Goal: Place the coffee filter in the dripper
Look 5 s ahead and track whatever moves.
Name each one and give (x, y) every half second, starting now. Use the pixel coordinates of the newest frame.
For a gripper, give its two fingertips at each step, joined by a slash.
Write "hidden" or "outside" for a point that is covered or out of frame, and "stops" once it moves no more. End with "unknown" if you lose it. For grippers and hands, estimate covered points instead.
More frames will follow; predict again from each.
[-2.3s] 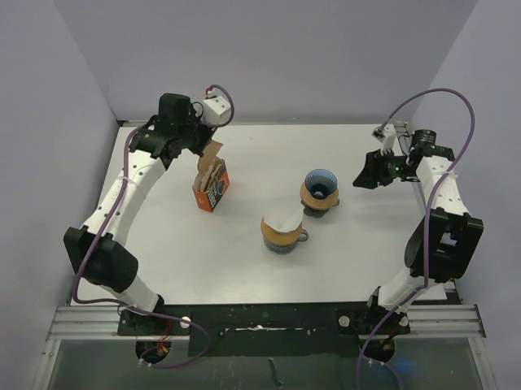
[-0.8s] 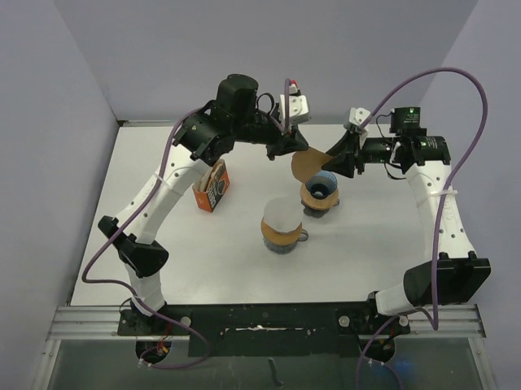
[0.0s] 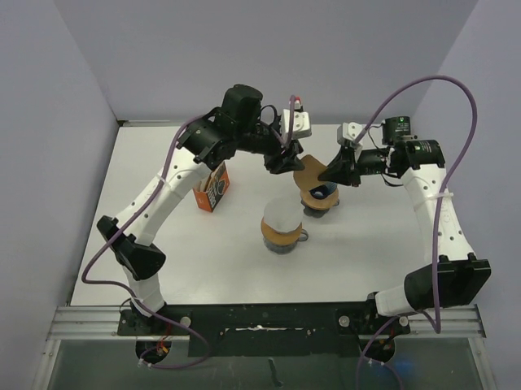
brown paper coffee filter: (310, 172) (310, 181) (308, 184) (307, 186) stops
robot's left gripper: (302, 152)/(304, 165) (287, 166)/(287, 181) (290, 169)/(290, 184) (294, 168)/(293, 183) (294, 169)/(294, 184) (293, 166)/(292, 182) (292, 164)/(291, 180) (292, 163)/(291, 179) (293, 164)/(292, 179) stops
robot's right gripper: (317, 176)/(317, 176) (318, 186)/(318, 186) (316, 188)/(316, 188) (315, 188)/(315, 188) (314, 190)/(314, 190) (314, 190)/(314, 190) (313, 191)/(313, 191) (312, 192)/(312, 192) (312, 193)/(312, 193) (312, 191)/(312, 191) (311, 189)/(311, 189)

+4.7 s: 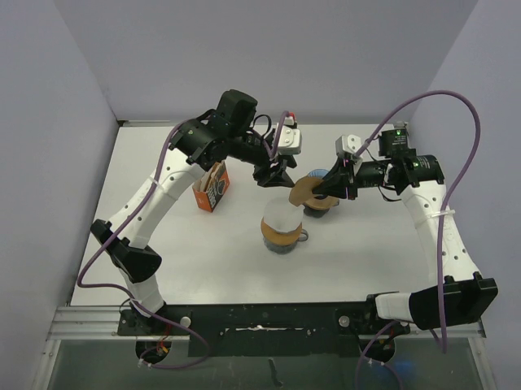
robot's left gripper: (295, 168)/(294, 182) (295, 168)/(293, 182) (295, 168)/(293, 182) (293, 168)/(292, 182) (293, 166)/(292, 180) (286, 167)/(285, 181) (283, 163)/(282, 178) (288, 166)/(287, 180) stops

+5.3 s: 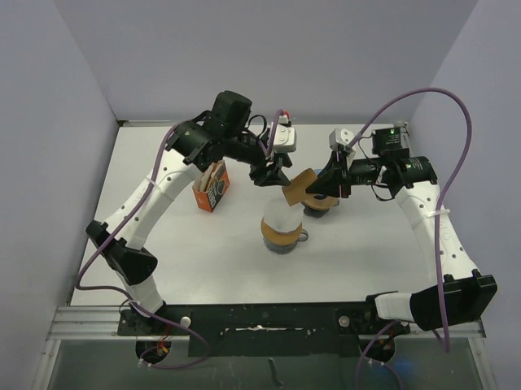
brown paper coffee filter: (299, 187) (299, 189) (298, 189) (298, 194) (296, 203) (296, 196) (299, 178) (300, 166) (297, 172) (295, 178) (293, 179)
robot's left gripper: (291, 167)/(290, 181) (290, 167)/(290, 178) (289, 164)/(289, 175) (272, 173)/(271, 188) (281, 175)/(279, 189) (277, 177)/(276, 192) (288, 166)/(288, 180) (296, 170)/(296, 170) (291, 171)/(291, 171) (284, 181)/(284, 181) (284, 182)/(284, 182)
robot's right gripper: (305, 188)/(305, 188) (305, 194)/(305, 194) (305, 197)/(305, 197) (307, 196)/(307, 195) (304, 201)/(304, 201) (306, 192)/(306, 192) (307, 166)/(307, 166) (305, 162)/(305, 162) (306, 179)/(309, 159) (304, 189)/(305, 176) (302, 182)/(302, 182)

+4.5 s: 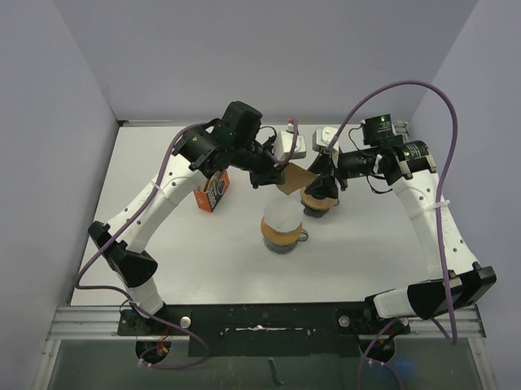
brown paper coffee filter: (295, 178) (293, 178) (298, 188) (294, 198) (292, 201) stops
robot's left gripper: (284, 181)/(284, 181) (284, 182)/(284, 182) (263, 164)/(266, 185) (275, 168)/(273, 189) (280, 171)/(279, 188) (283, 173)/(281, 190) (275, 169)/(275, 187) (275, 169)/(274, 187) (280, 176)/(278, 193) stops
robot's right gripper: (304, 189)/(305, 176) (302, 182)/(302, 181) (312, 191)/(312, 191) (303, 201)/(303, 201) (302, 203)/(302, 203) stops

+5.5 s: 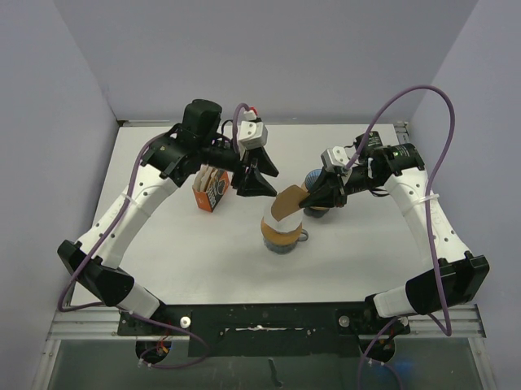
brown paper coffee filter: (289, 202) (289, 202) (289, 202) (289, 202) (288, 203) (289, 198) (292, 190) stops
robot's left gripper: (278, 176)/(277, 191) (278, 176)/(277, 191) (278, 176)/(277, 191) (279, 176)/(277, 192) (280, 178)/(279, 193) (277, 178)/(276, 193) (275, 179)/(274, 193) (285, 192)/(285, 195) (285, 193)/(285, 193) (277, 179)/(276, 191) (270, 173)/(270, 186)
robot's right gripper: (298, 204)/(298, 204) (298, 204)/(298, 204) (298, 204)/(298, 204) (298, 204)/(298, 204) (297, 204)/(297, 204) (301, 196)/(301, 196) stops

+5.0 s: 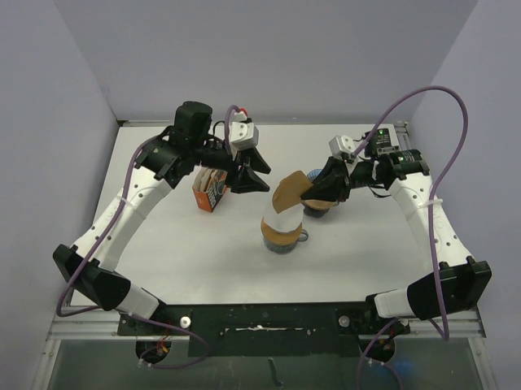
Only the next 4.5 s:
brown paper coffee filter: (291, 191) (291, 189) (291, 188) (291, 188) (291, 187) (291, 186) (291, 177) (285, 152) (283, 136) (285, 134)
robot's left gripper: (270, 173)/(270, 186) (276, 180)/(275, 191) (277, 183)/(277, 188) (276, 181)/(275, 186) (277, 179)/(277, 185) (283, 181)/(283, 188) (287, 188)/(287, 188) (277, 150)/(277, 150) (278, 145)/(278, 145) (283, 140)/(283, 140)
robot's right gripper: (300, 195)/(300, 195) (300, 193)/(300, 193) (300, 193)/(300, 193) (300, 193)/(300, 193) (300, 194)/(300, 194) (300, 194)/(300, 194) (298, 185)/(298, 183) (301, 157)/(316, 134) (285, 147)/(302, 131) (278, 151)/(294, 136)

